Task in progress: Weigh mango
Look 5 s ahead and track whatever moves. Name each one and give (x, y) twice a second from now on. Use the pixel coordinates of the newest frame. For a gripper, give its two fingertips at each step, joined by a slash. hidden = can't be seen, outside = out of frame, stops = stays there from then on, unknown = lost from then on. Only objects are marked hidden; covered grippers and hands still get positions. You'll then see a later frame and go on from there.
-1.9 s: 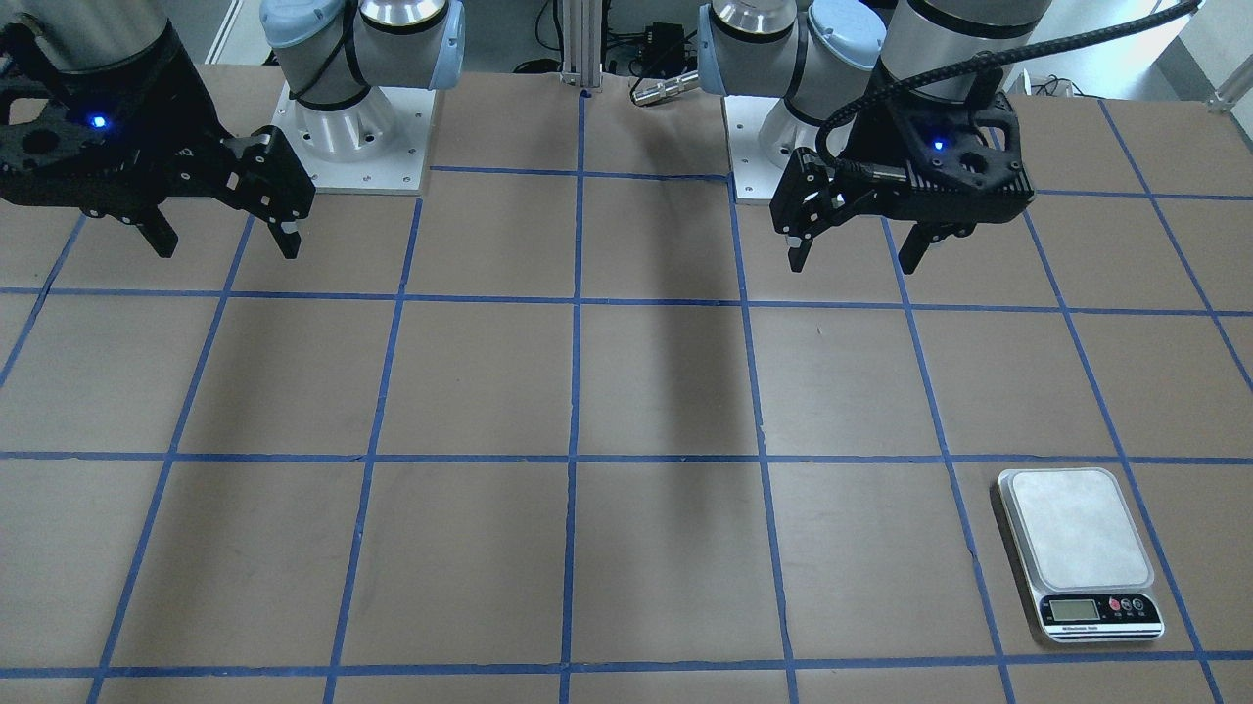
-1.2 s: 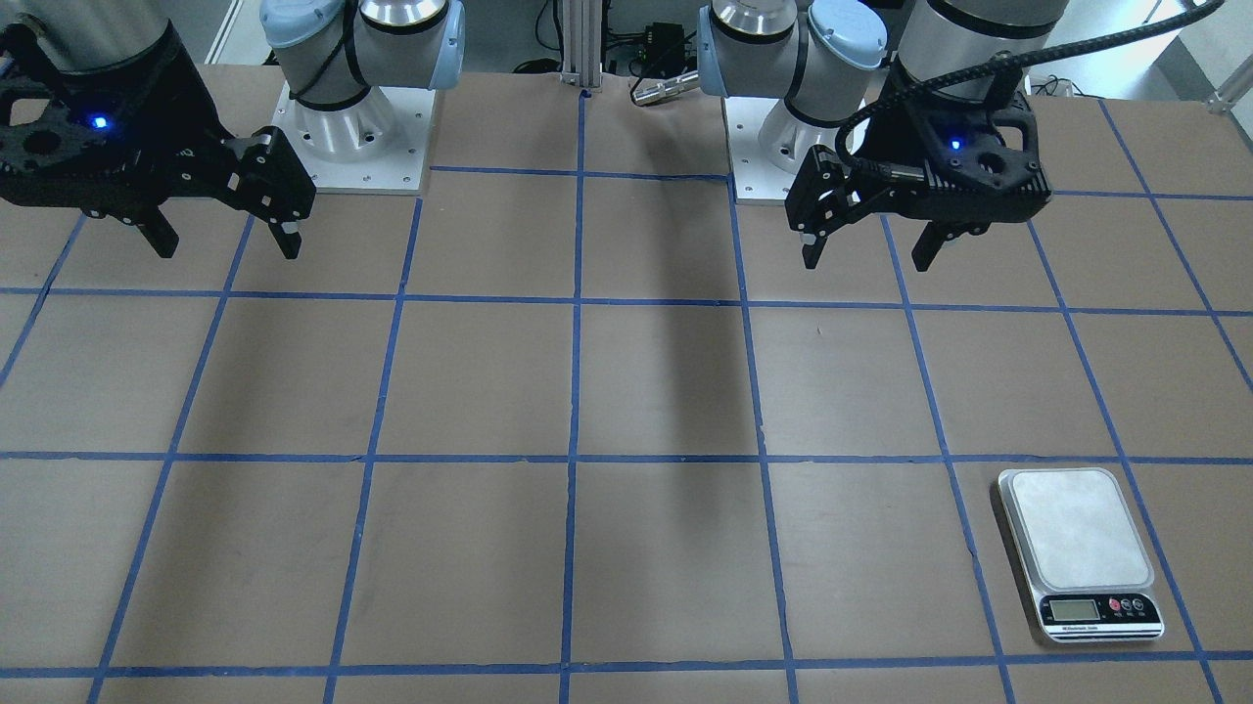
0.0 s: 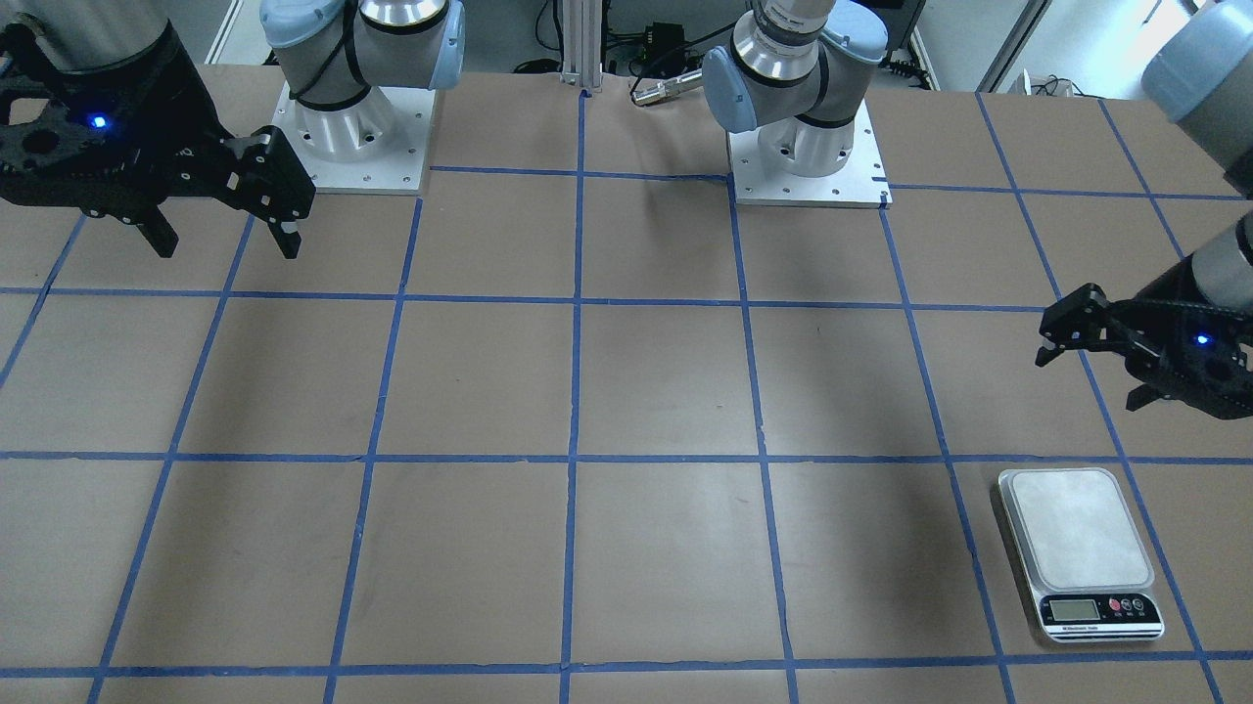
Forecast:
robot's left gripper: (1124, 400)/(1040, 360) (1248, 465)/(1167, 411) outside outside outside outside outside outside outside outside outside

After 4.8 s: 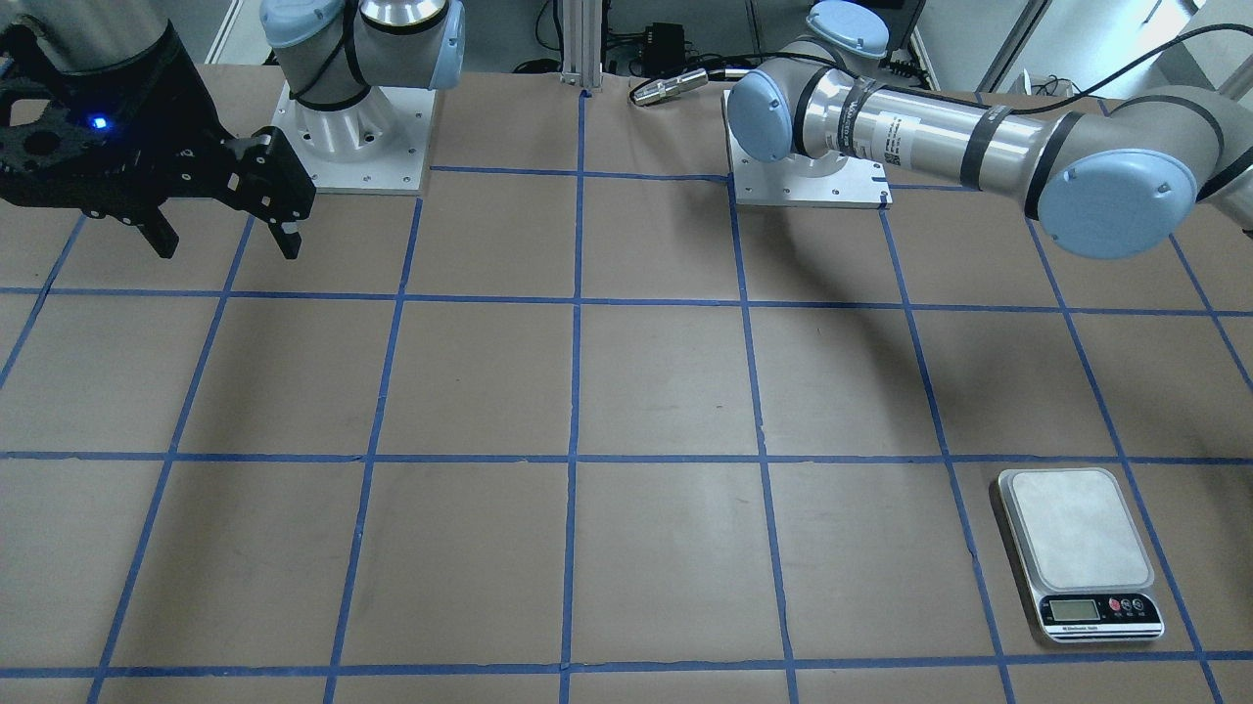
red-yellow mango: hidden hidden (1251, 559) (1209, 551) (1156, 541) (1117, 535) (1108, 537) stops
robot's left gripper: outside outside outside (1210, 576)/(1184, 522) (1137, 572)/(1114, 521) (1112, 564)/(1090, 514) (1140, 563)/(1101, 492) (1177, 483)/(1128, 408) (1193, 330)/(1130, 259) (1182, 244)/(1097, 191) (1073, 236)/(980, 203)

